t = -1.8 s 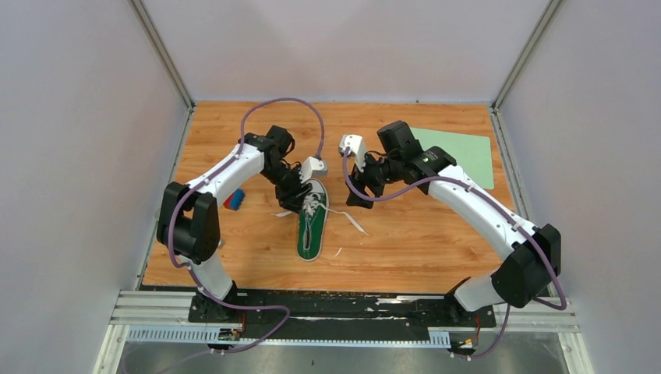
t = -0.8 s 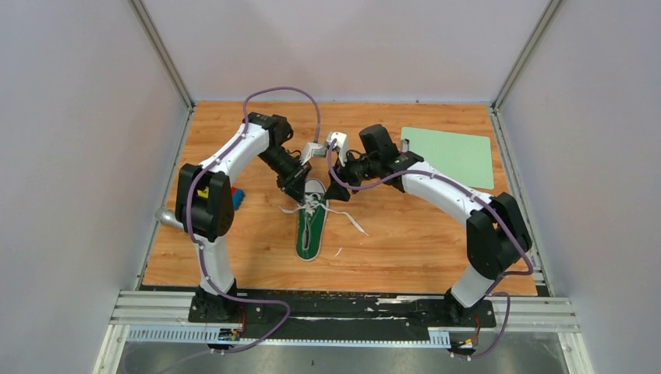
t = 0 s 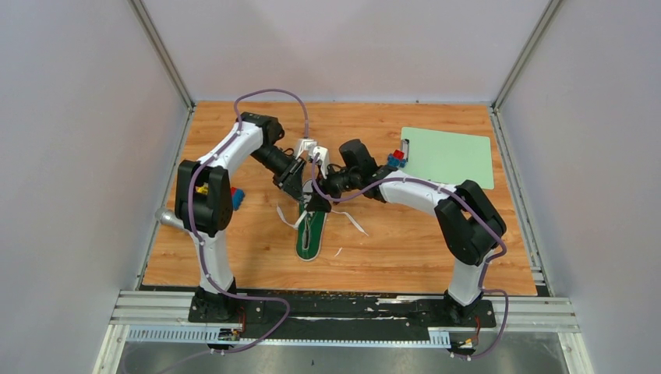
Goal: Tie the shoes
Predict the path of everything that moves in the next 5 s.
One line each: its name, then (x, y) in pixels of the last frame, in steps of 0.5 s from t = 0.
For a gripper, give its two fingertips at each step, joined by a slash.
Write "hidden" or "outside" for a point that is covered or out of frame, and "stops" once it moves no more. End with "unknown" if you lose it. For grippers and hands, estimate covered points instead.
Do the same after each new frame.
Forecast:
robot's left gripper: (302, 201)/(303, 201) (293, 207)/(296, 211) (304, 207)/(308, 210) (302, 212)/(302, 212) (297, 217)/(297, 217) (303, 216)/(303, 216) (291, 213)/(296, 219) (288, 222)/(290, 230) (292, 232)/(292, 232) (300, 227)/(300, 227) (311, 220)/(311, 220)
robot's right gripper: (306, 209)/(311, 197) (319, 213)/(323, 199) (330, 213)/(334, 201) (354, 204)/(354, 203) (365, 210)/(365, 209) (367, 211)/(369, 208) (354, 194)/(358, 186) (354, 195)/(358, 187) (351, 197)/(355, 189) (330, 202)/(330, 191) (318, 202)/(316, 191)

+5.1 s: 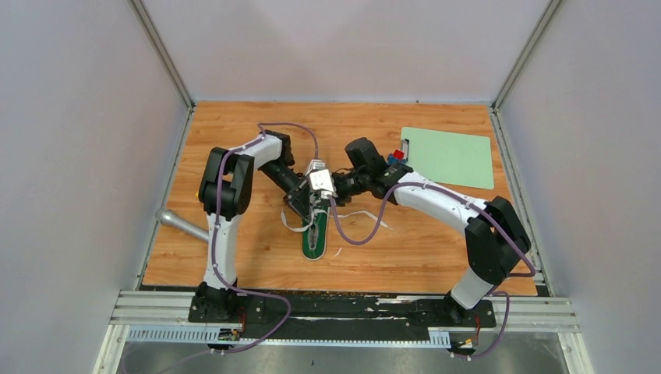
robot's left gripper: (311, 221)/(311, 221) (311, 221)/(311, 221) (311, 217)/(311, 217) (309, 217)/(309, 217) (308, 217)/(309, 216) (299, 201)/(302, 199) (282, 212)/(290, 214) (288, 203)/(293, 204) (293, 209)/(299, 211) (295, 215)/(300, 216) (296, 219)/(302, 220)
robot's right gripper: (317, 205)/(314, 195) (317, 231)/(312, 220) (311, 227)/(306, 218) (308, 220)/(306, 217) (307, 219)/(307, 218) (314, 214)/(314, 213) (322, 198)/(322, 197) (329, 197)/(329, 195) (332, 195)/(333, 193) stops

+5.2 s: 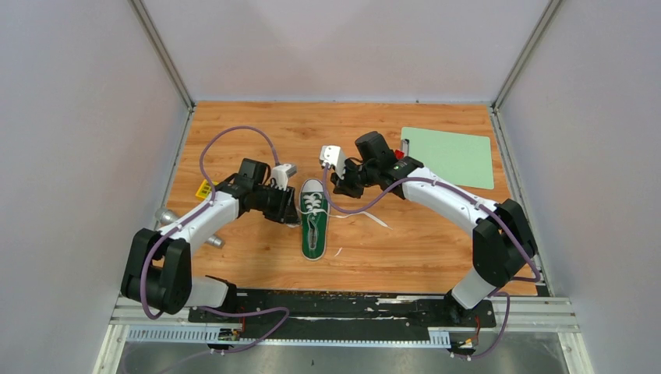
robot's left gripper: (295, 220)/(300, 221) (297, 222)/(297, 222) (295, 207)/(295, 207) (299, 201)/(299, 201) (304, 200)/(304, 200) (293, 196)/(299, 197) (293, 203)/(299, 204) (299, 202)/(302, 202) (303, 202)/(303, 202) (302, 187)/(302, 187) (302, 190)/(302, 190)
robot's right gripper: (334, 192)/(334, 190) (334, 193)/(334, 190) (324, 195)/(325, 190) (303, 206)/(307, 194) (300, 211)/(305, 198) (304, 209)/(304, 208) (305, 208)/(305, 208) (304, 209)/(305, 208) (304, 209)/(305, 208) (308, 211)/(312, 203) (303, 198)/(307, 189)

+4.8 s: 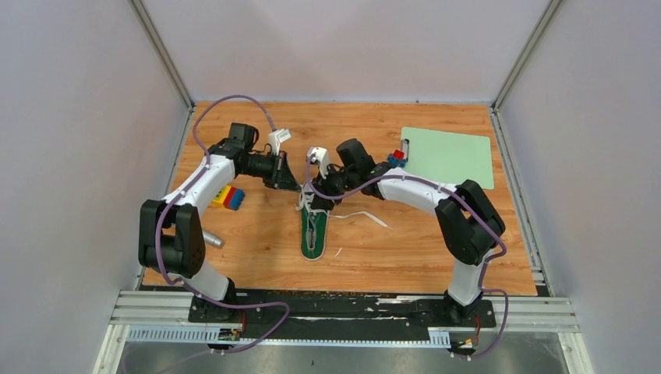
robot's left gripper: (302, 189)/(302, 189) (302, 190)/(302, 190) (300, 189)/(302, 190) (296, 200)/(300, 201) (305, 206)/(307, 207) (305, 208)/(307, 209) (305, 210)/(305, 210) (308, 212)/(308, 212) stops
robot's right gripper: (311, 207)/(315, 199) (300, 197)/(303, 190) (302, 196)/(302, 196) (305, 197)/(305, 197) (307, 196)/(307, 196) (307, 196)/(307, 195) (307, 196)/(307, 195) (307, 196)/(307, 195) (307, 196)/(307, 195) (307, 196)/(307, 196) (328, 192)/(331, 187)

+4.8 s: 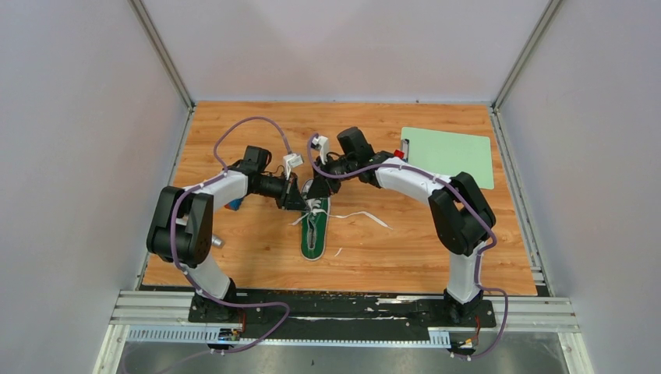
robot's right gripper: (308, 196)/(310, 194) (366, 210)/(371, 201) (372, 214)/(375, 208) (350, 179)/(350, 178) (359, 209)/(362, 200) (363, 210)/(365, 205) (346, 183)/(346, 183) (316, 182)/(317, 181) (313, 184)/(314, 184) stops

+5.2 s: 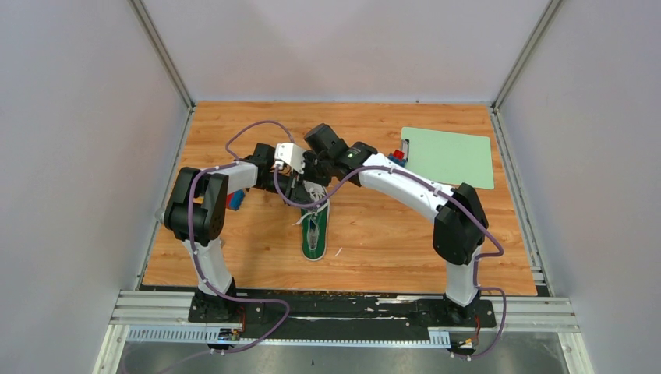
robot's right gripper: (310, 178)/(310, 177) (303, 183)/(303, 182) (305, 185)/(305, 184) (297, 183)/(297, 182) (317, 202)/(317, 201) (336, 214)/(336, 213) (343, 227)/(343, 226) (354, 226)/(355, 221) (351, 250)/(351, 246) (344, 247)/(345, 243) (352, 226)/(353, 221)

